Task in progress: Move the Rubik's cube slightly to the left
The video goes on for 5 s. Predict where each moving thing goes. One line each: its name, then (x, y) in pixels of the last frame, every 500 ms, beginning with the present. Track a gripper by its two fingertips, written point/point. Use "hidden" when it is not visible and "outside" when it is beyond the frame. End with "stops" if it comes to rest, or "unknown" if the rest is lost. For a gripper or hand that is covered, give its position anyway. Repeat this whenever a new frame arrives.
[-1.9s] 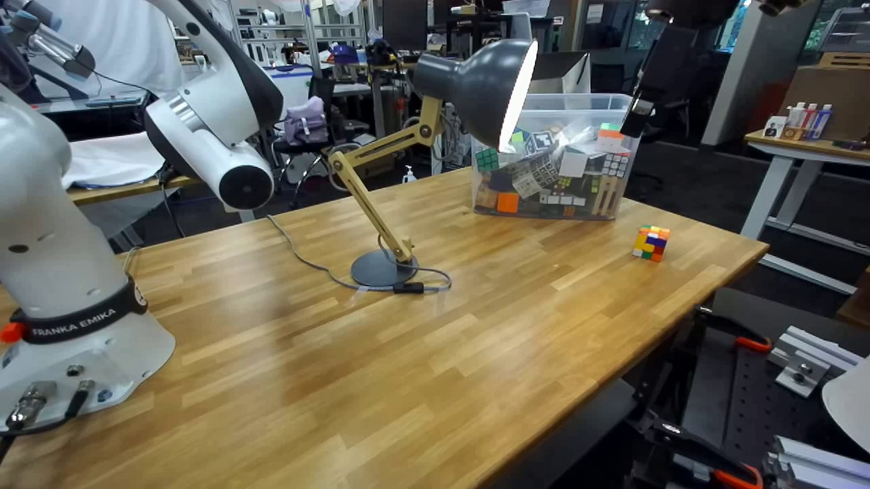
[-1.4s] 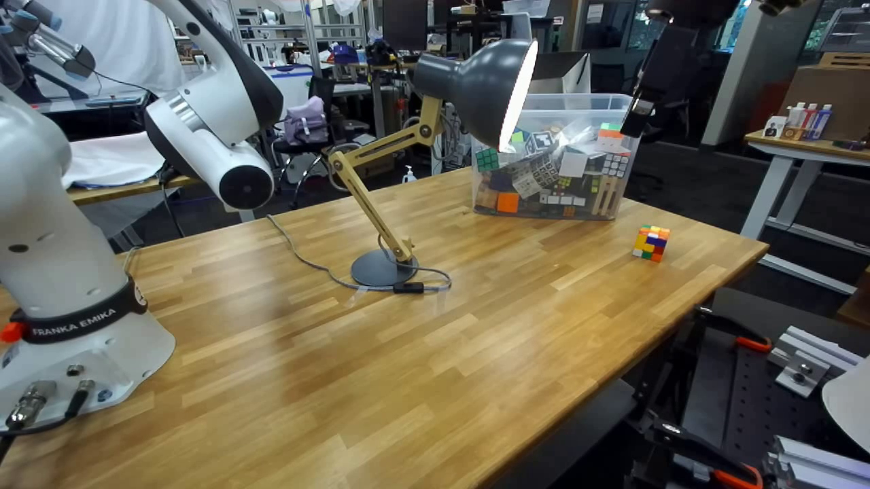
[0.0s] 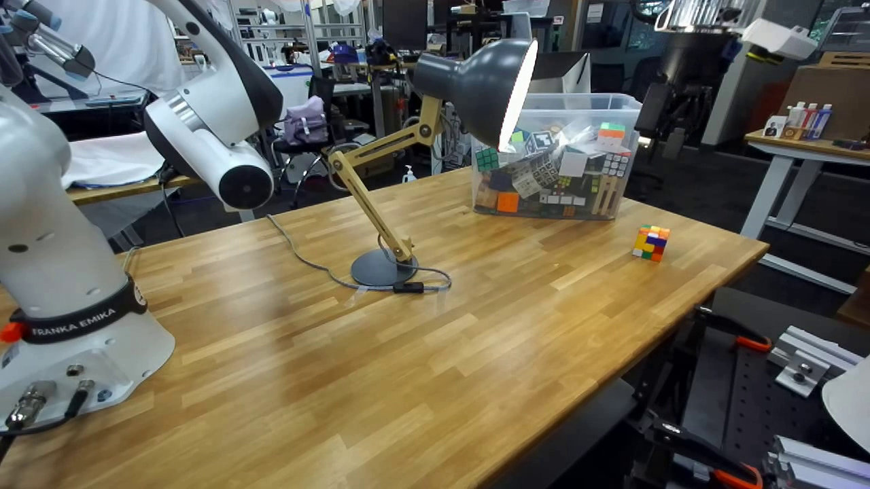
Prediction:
gripper: (668, 157)/(643, 163) (673, 157)/(643, 163) (672, 158)/(642, 162) (681, 163)/(646, 162) (704, 172)/(666, 170) (703, 172)/(665, 170) (706, 177)/(667, 177) (692, 202)/(651, 200) (686, 206)/(645, 204) (685, 207)/(644, 205) (681, 232)/(638, 228)

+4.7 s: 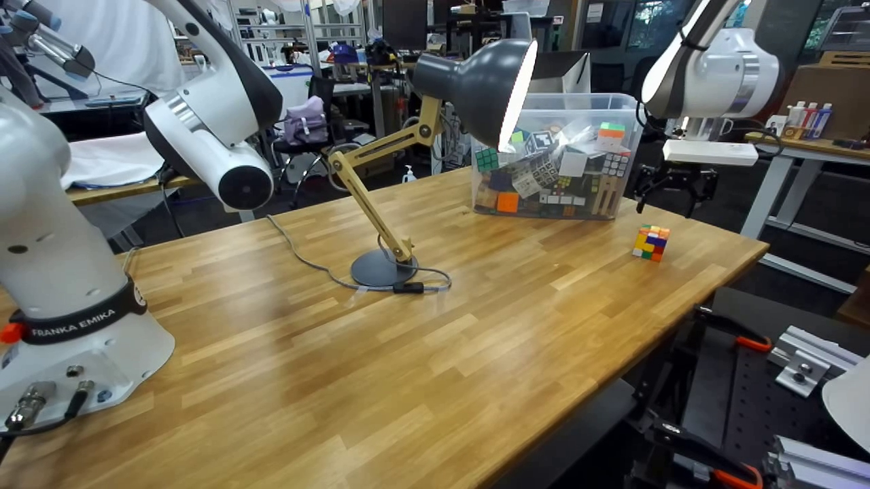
Rubik's cube: (651, 243) (651, 243) (651, 243) (651, 243) (650, 243) (645, 238) (645, 234) (626, 228) (595, 236) (573, 246) (579, 258)
gripper: (685, 215)/(642, 212) (673, 239)/(631, 235) (667, 240)/(625, 236) (671, 242)/(629, 238) (668, 245)/(630, 241) (660, 241)/(632, 238) (663, 239)/(635, 238) (633, 227)/(608, 229) (584, 233)/(559, 237) (582, 246)/(557, 250) (591, 261)/(564, 263)

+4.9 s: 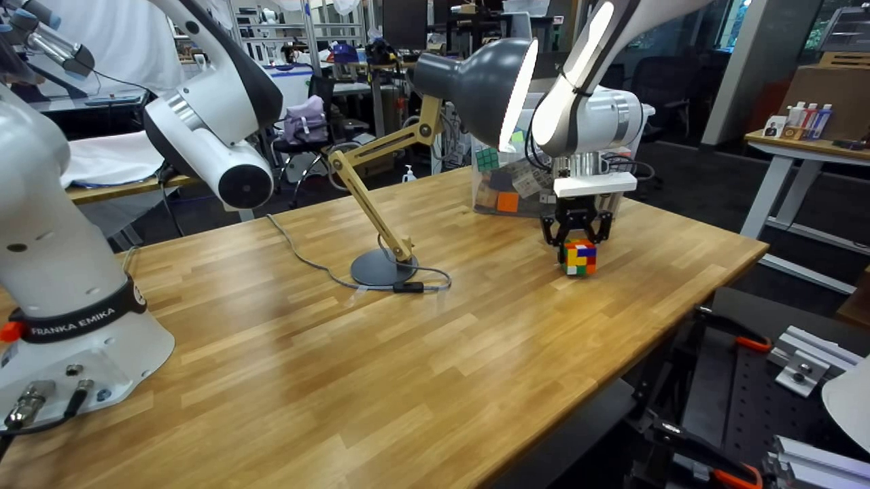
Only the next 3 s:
gripper: (590, 259)/(563, 262) (591, 260)/(564, 261) (592, 259)/(566, 260) (599, 253)/(559, 256) (592, 241)/(552, 244) (592, 218)/(552, 219) (615, 183)/(572, 179)

